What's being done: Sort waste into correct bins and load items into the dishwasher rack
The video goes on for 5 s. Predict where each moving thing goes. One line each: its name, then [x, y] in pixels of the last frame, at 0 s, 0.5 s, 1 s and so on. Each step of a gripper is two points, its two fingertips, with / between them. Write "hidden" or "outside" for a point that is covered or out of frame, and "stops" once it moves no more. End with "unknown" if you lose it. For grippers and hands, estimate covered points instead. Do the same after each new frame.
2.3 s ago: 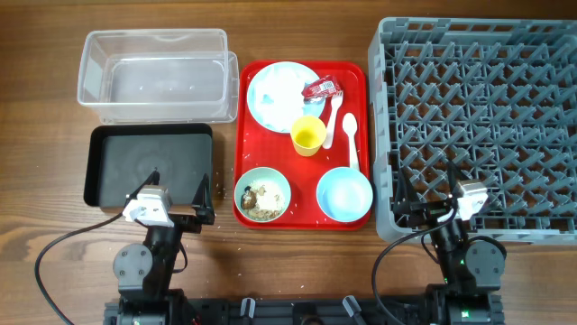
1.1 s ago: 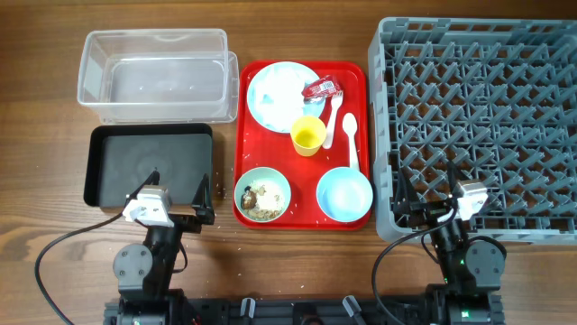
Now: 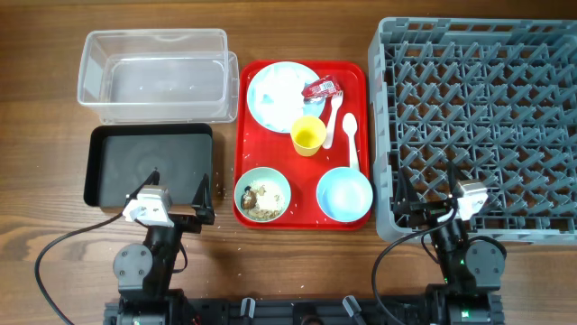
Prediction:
large crumpled white napkin: [279, 89] [279, 89] [279, 89] [279, 89] [279, 89] [279, 89] [279, 89] [280, 90] [281, 93] hidden [183, 81]
red wrapper: [321, 88] [321, 88] [321, 88] [321, 88] [321, 88] [321, 88] [321, 88] [325, 90] [340, 99] [336, 103] [336, 103]
robot's left gripper: [159, 172]/[205, 176] [159, 172]/[205, 176] [159, 172]/[205, 176] [159, 172]/[205, 176] [161, 165]/[209, 173] [161, 90]/[213, 98] [264, 51]/[305, 62] [272, 88]/[305, 103] [286, 90]/[286, 90] [170, 33]/[177, 32] [182, 55]/[219, 52]
robot's right gripper: [401, 163]/[437, 164] [401, 163]/[437, 164] [401, 163]/[437, 164] [401, 163]/[437, 164] [397, 163]/[428, 161] [396, 137]/[436, 136] [381, 109]/[418, 121] [381, 112]/[417, 125] stops

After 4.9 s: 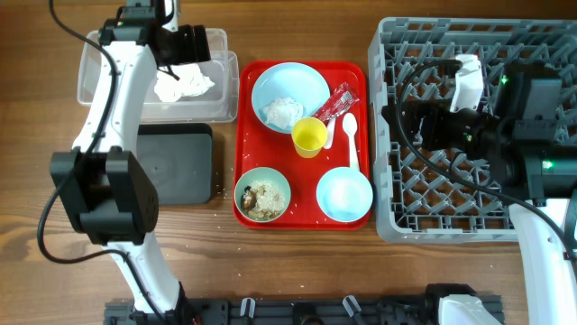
small crumpled white napkin: [283, 112] [283, 112] hidden [182, 74] [182, 72] stops
robot's left gripper: [169, 54]/[208, 49] [266, 86]/[296, 93] [285, 112]/[286, 112] [184, 37]/[190, 36] [189, 57]/[228, 54] [323, 82]/[348, 103] [339, 85]/[358, 108] [346, 92]/[353, 100] [348, 94]/[348, 94] [324, 92]/[342, 114] [328, 101]/[338, 114]

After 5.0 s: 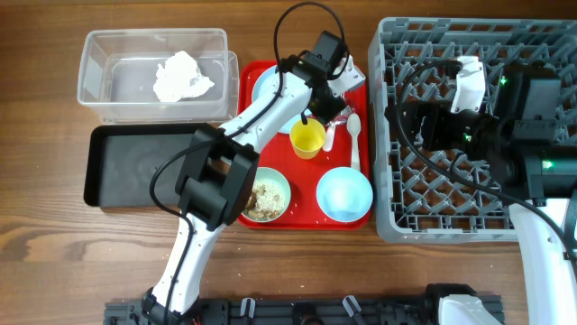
red wrapper: [337, 108] [335, 107] [335, 103] [226, 72] [180, 68] [178, 81] stops
yellow cup: [307, 138] [305, 141] [305, 141] [305, 141] [305, 141] [305, 141] [305, 141] [306, 136] [301, 93] [307, 81] [367, 111]
light blue plate: [291, 97] [299, 84] [305, 82] stops
robot's left gripper: [328, 101]/[338, 114] [331, 113]/[332, 113] [333, 107]/[334, 107] [252, 32]/[252, 32] [163, 74]/[202, 63] [189, 67]/[227, 57] [285, 122]/[313, 123] [293, 135]/[293, 135] [290, 91]/[290, 91] [309, 90]/[309, 90] [306, 91]/[306, 83]
robot's right gripper: [385, 113]/[423, 127] [385, 114]/[423, 128] [385, 114]/[423, 128] [386, 108]/[424, 122] [353, 94]/[388, 106] [321, 108]/[354, 123] [382, 106]/[417, 128] [382, 108]/[418, 129] [327, 98]/[350, 108] [301, 99]/[312, 98] [341, 85]/[351, 92]

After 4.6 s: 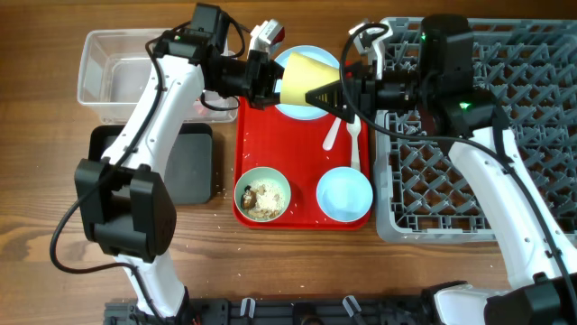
yellow cup: [308, 80] [381, 119] [423, 179] [420, 204] [412, 206] [408, 205] stops
light blue plate: [306, 82] [306, 82] [306, 82] [306, 82] [306, 82] [306, 82] [305, 84] [298, 100] [331, 88] [400, 69] hidden
robot's left gripper: [310, 90]/[310, 90] [295, 85]/[295, 76] [252, 86]/[269, 81] [244, 88]/[264, 83] [245, 87]/[265, 83] [186, 68]/[221, 60] [173, 68]/[218, 58] stops
robot's right gripper: [302, 97]/[311, 98] [378, 91]/[390, 104] [427, 193]/[454, 213] [409, 200]/[438, 221] [396, 112]/[428, 135] [325, 104]/[341, 115] [327, 112]/[339, 119] [330, 113]/[331, 114] [374, 85]/[375, 86] [443, 90]/[443, 90] [530, 58]/[531, 58]

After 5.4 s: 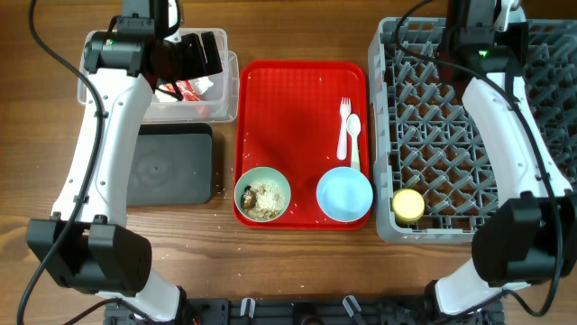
green bowl: [262, 194] [262, 194] [262, 194] [262, 194] [262, 194] [262, 194] [260, 188] [212, 168] [162, 150] [154, 144] [187, 132]
rice and food scraps: [262, 200] [262, 200] [262, 200] [262, 200] [262, 200] [262, 200] [261, 194] [211, 182] [162, 173] stops
robot's left gripper: [172, 68]/[218, 58] [172, 68]/[218, 58] [172, 68]/[218, 58] [172, 68]/[218, 58] [213, 93]/[233, 86] [286, 184]/[306, 180] [287, 191]/[287, 191] [222, 137]/[222, 137] [154, 133]/[154, 133] [135, 130]/[135, 130] [172, 124]/[172, 124]
robot's right gripper: [522, 36]/[522, 36] [498, 38]/[499, 38] [448, 58]/[500, 62] [323, 103]/[364, 110] [373, 94]/[413, 121] [430, 93]/[469, 125] [429, 95]/[469, 127] stops

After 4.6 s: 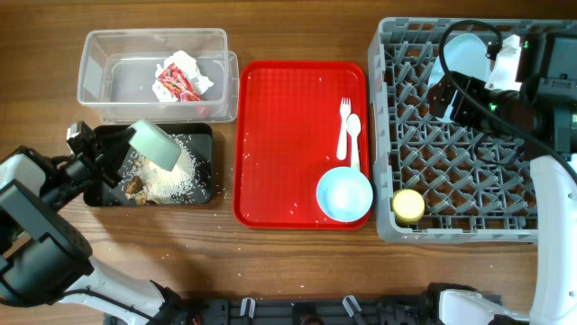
green bowl: [154, 144] [196, 129] [280, 159] [281, 161] [281, 161] [304, 132] hidden [448, 20] [421, 46] [407, 75] [405, 81]
robot's left gripper: [134, 131]/[134, 131] [192, 117]/[192, 117] [303, 156]/[303, 156] [245, 132]/[273, 126] [138, 127]/[173, 94] stops
robot's right gripper: [428, 98]/[470, 128] [428, 99]/[470, 128] [411, 103]/[453, 129] [351, 105]/[389, 125] [298, 157]/[318, 158] [308, 154]/[309, 154] [497, 37]/[497, 38] [456, 10]/[456, 10] [409, 35]/[423, 27] [369, 47]/[398, 29] [332, 178]/[354, 179]

